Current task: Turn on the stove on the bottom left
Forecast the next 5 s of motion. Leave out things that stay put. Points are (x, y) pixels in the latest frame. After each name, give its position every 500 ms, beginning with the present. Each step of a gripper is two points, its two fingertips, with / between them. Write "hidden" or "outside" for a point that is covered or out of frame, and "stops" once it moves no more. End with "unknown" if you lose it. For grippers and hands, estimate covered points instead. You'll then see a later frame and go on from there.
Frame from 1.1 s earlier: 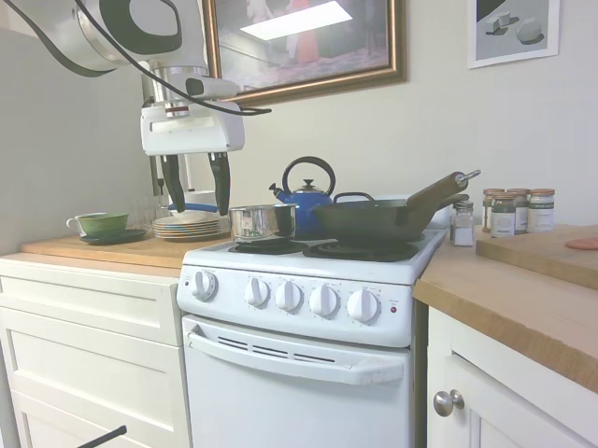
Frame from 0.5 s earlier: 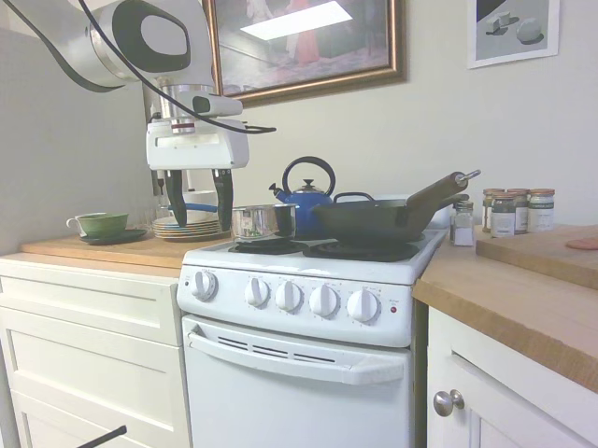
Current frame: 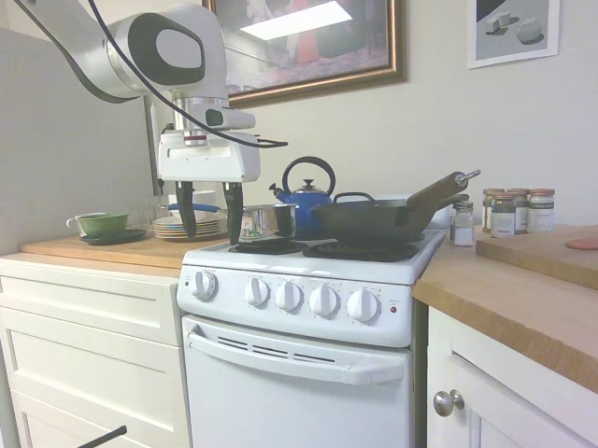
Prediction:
robot gripper with black fingers: (192, 238)/(234, 244) (202, 246)/(234, 251) (214, 254)/(234, 259) (229, 266)/(238, 268) (239, 273)/(247, 274) (246, 280)/(254, 281) (252, 284)/(259, 285) (251, 288)/(257, 288) (246, 289)/(251, 289) (240, 291)/(246, 290) (240, 300)/(243, 300)

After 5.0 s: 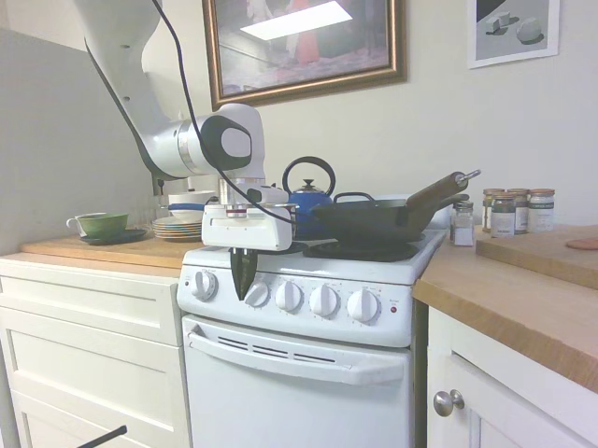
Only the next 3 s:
robot gripper with black fingers: (240, 300)/(243, 300) (239, 307)/(244, 306) (236, 304)/(241, 303) (232, 301)/(237, 300) (227, 294)/(232, 295) (219, 284)/(225, 285) (215, 279)/(227, 282)

